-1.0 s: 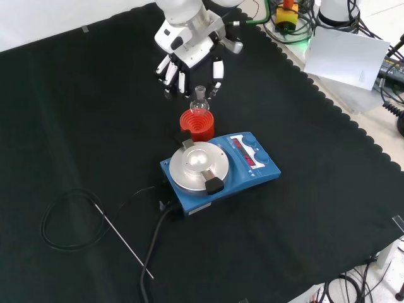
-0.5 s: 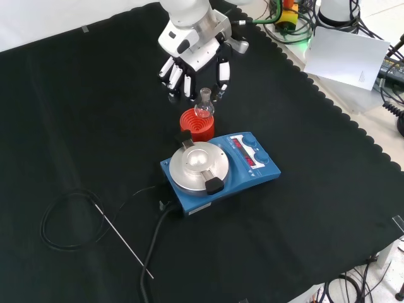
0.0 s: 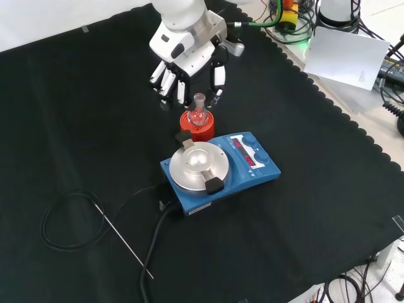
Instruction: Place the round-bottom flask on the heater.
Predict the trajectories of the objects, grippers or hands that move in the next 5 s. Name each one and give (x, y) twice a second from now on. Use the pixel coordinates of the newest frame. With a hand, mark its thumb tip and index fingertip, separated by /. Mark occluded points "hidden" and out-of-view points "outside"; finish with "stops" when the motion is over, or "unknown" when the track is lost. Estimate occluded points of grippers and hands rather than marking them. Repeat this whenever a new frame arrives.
round-bottom glass flask: (198, 112) (196, 130) (205, 142) (207, 143) (203, 145) (199, 145) (197, 146) (195, 148) (195, 150) (198, 152) (197, 154)
white five-fingered robot hand: (208, 104)/(191, 107) (207, 122)/(188, 125) (216, 134)/(198, 140) (218, 134)/(200, 141) (213, 137)/(196, 144) (209, 136)/(191, 143) (207, 137)/(189, 143) (205, 138)/(187, 145) (204, 140)/(186, 146) (207, 142)/(188, 150) (206, 145)/(187, 151)

